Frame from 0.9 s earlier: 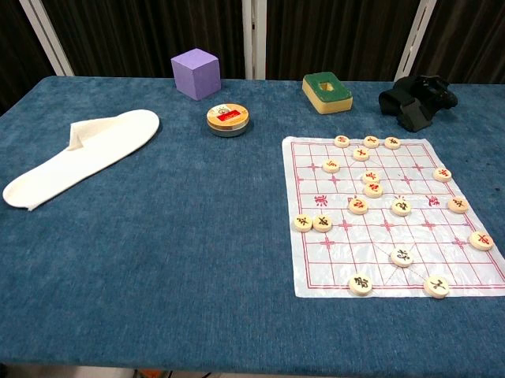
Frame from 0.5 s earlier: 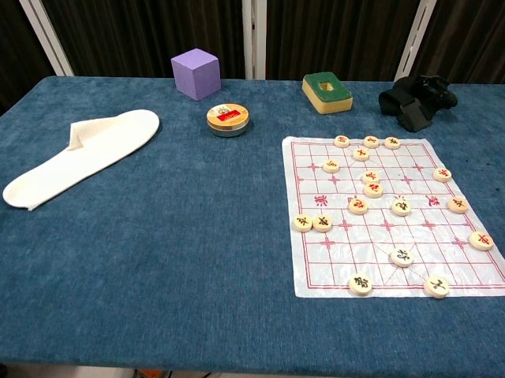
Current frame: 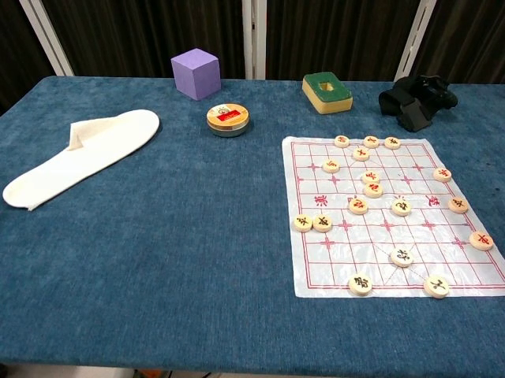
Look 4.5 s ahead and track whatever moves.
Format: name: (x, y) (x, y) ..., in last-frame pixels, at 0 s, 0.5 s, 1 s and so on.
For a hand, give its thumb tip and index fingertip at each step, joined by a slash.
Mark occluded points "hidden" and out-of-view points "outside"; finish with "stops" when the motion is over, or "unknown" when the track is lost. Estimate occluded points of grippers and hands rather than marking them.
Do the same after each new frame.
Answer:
round wooden Chinese chess piece with black character: (392, 143) (392, 143) (392, 143) (393, 144) (395, 135) (402, 150) (419, 184) (417, 188) stops
silver and black robot hand: outside (439, 152)/(420, 98) (405, 156)/(389, 121) (401, 154)/(391, 134) (401, 143)/(392, 128) (410, 158)/(398, 142) (427, 192)/(413, 176) (425, 196)/(411, 181) (427, 195)/(400, 165) (500, 137)/(467, 71)

